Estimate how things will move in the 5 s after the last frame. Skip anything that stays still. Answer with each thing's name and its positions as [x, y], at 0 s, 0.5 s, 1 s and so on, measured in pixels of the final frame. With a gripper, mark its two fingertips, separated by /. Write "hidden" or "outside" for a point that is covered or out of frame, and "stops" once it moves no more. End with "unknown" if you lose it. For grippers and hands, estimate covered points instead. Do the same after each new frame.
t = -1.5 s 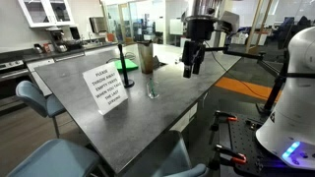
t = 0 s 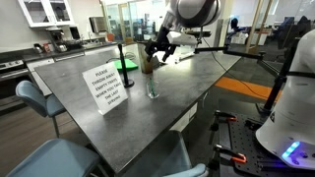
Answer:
green marker: [153, 88] [153, 88] [153, 88] [153, 88] [153, 88] [153, 88] [153, 88] [152, 88] [151, 85] [148, 77] [156, 72]
gripper: [163, 61]/[149, 61] [159, 65]/[148, 67] [153, 75]/[146, 76] [153, 79]/[147, 80] [154, 81]/[148, 82] [154, 82]/[149, 83] [154, 84]/[149, 85] [153, 86]/[149, 87] [151, 86]/[149, 86] [148, 75]/[146, 75] [149, 67]/[148, 67]

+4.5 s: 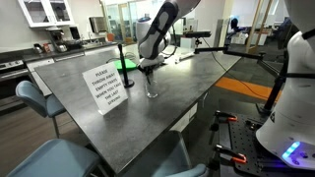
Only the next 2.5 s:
green marker: [148, 77] [157, 71] [171, 75] [177, 81] [176, 84] [174, 87]
gripper: [148, 74]/[146, 74] [150, 67]/[149, 67] [174, 69]/[172, 70] [178, 84]/[177, 84] [172, 81]/[165, 84] [169, 73]/[158, 76]

